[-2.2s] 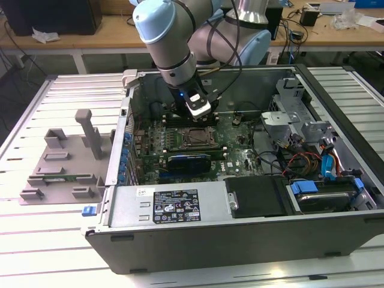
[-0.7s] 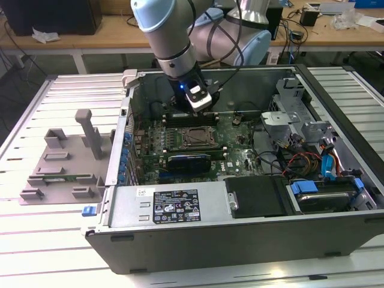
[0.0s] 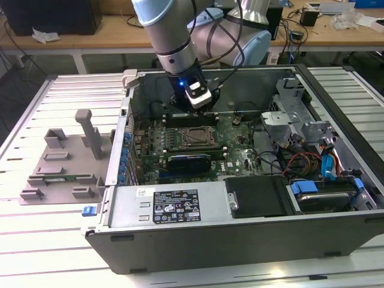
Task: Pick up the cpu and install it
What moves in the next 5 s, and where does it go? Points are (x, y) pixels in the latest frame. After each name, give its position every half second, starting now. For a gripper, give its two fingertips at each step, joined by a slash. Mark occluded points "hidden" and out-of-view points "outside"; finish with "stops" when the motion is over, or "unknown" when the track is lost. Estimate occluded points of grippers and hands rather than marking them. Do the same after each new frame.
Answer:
gripper: (204, 121)/(204, 121) (200, 123)/(200, 123) (196, 124)/(196, 124) (195, 125)/(195, 125) (195, 130)/(195, 130) (196, 132)/(196, 132) (199, 132)/(198, 132) (199, 128)/(199, 128) (200, 124)/(199, 124) stops

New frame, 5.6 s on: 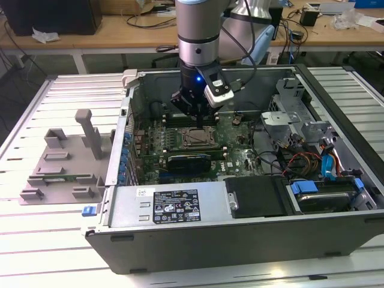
gripper: (200, 126)/(200, 126) (201, 133)/(201, 133) (201, 138)/(201, 138) (197, 139)/(197, 139) (194, 142)/(194, 142) (190, 145)/(190, 145) (187, 147)/(187, 147) (183, 146)/(183, 146) stops

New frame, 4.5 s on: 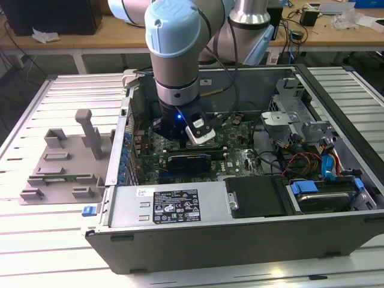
gripper: (183, 146)/(183, 146) (183, 145)/(183, 145) (183, 144)/(183, 144) (183, 144)/(183, 144) (183, 143)/(183, 143) (183, 138)/(183, 138) (183, 132)/(183, 132) (187, 130)/(186, 130) (195, 131)/(195, 131) (194, 138)/(193, 138) (186, 143)/(186, 143)

